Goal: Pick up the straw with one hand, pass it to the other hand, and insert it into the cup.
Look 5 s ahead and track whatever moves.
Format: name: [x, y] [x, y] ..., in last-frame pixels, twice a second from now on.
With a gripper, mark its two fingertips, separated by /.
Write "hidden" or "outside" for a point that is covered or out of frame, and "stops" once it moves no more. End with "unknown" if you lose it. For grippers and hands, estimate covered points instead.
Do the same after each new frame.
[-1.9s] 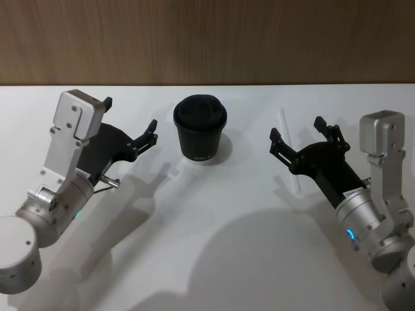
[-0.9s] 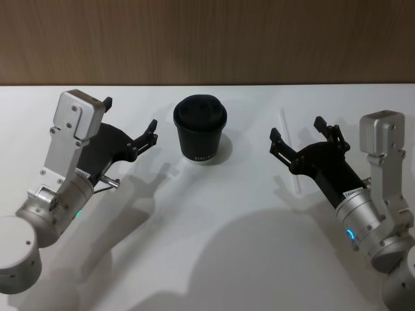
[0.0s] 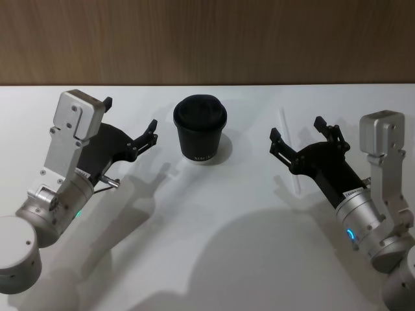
robot's right gripper: [275, 131]/[318, 119] [275, 131]/[318, 119] [275, 139]/[318, 128] [276, 144]/[319, 133] [275, 151]/[317, 139] [274, 157]/[315, 144] [275, 159]/[316, 148] [275, 160]/[315, 151] [274, 163]/[313, 153] [273, 164]/[312, 154] [273, 165]/[308, 155]

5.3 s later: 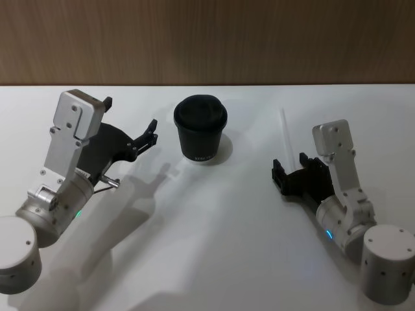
white straw: [290, 151] [286, 150] [286, 145] [291, 119] [286, 88] [271, 65] [251, 55] [241, 53] [238, 52] stops
robot's left gripper: [110, 99]/[153, 122] [110, 99]/[153, 122] [110, 99]/[153, 122] [110, 99]/[153, 122] [110, 99]/[153, 122] [110, 99]/[153, 122] [110, 99]/[153, 122] [115, 98]/[157, 121] [127, 87]/[169, 108] [145, 70]/[183, 87] [169, 51]/[199, 59]
robot's right gripper: [278, 164]/[302, 157] [288, 163]/[294, 161] [294, 157]/[295, 157] [301, 135]/[302, 134] [300, 109]/[302, 109] [292, 93]/[293, 92] [275, 87]/[277, 85] [266, 85]/[268, 83] stops

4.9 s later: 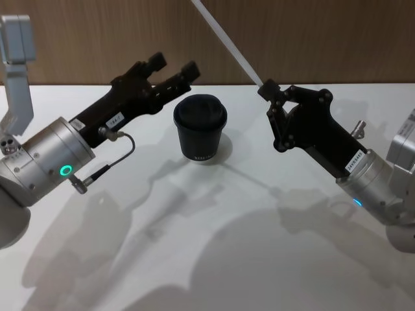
white straw: [237, 52] [237, 52] [237, 52] [237, 52] [237, 53] [237, 54] [237, 54] [237, 54] [237, 54] [229, 47] [211, 35]
robot's left gripper: [165, 55]/[196, 64] [188, 35]/[208, 33] [206, 25]/[221, 11] [219, 23]/[232, 5] [226, 17]/[234, 6] [228, 16]/[229, 13] [227, 16]/[228, 15] [228, 15]/[228, 15] [232, 15]/[233, 15] [229, 5]/[230, 6] outside
robot's right gripper: [264, 84]/[265, 82] [264, 84]/[265, 82] [264, 84]/[265, 82] [264, 84]/[265, 82] [264, 84]/[265, 82] [264, 84]/[265, 82] [263, 84]/[265, 82] [253, 90]/[270, 71] [244, 100]/[279, 61] [242, 103]/[282, 59] [242, 103]/[282, 59]

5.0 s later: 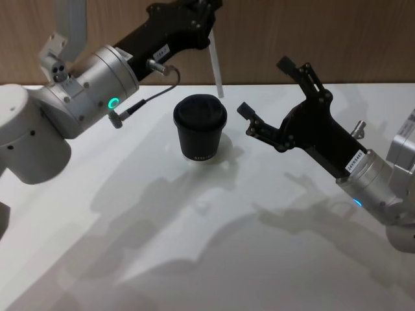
white straw: [211, 35] [195, 29] [183, 32] [179, 40] [180, 43] [181, 44] [183, 45] [184, 48] [184, 51] [186, 60] [189, 78]
robot's left gripper: outside outside outside [187, 11]/[189, 11] [189, 12]/[191, 13] [189, 13]/[191, 14] [191, 17]/[193, 17] [191, 20]/[193, 20] [191, 25]/[193, 25] [188, 24]/[199, 28] [179, 20]/[211, 31]

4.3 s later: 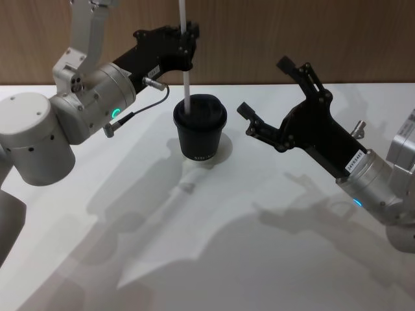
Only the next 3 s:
white straw: [185, 53] [188, 71] [190, 88] [192, 98] stops
robot's left gripper: [190, 25]/[195, 27] [183, 21]/[206, 30] [177, 22]/[218, 38] [181, 31]/[221, 54] [179, 39]/[218, 64] [175, 43]/[214, 67] [174, 44]/[213, 68]
robot's right gripper: [242, 103]/[282, 59] [242, 103]/[282, 59] [244, 95]/[285, 53] [256, 68]/[297, 40] [262, 63]/[301, 49] [259, 71]/[296, 62] [258, 73]/[295, 66]

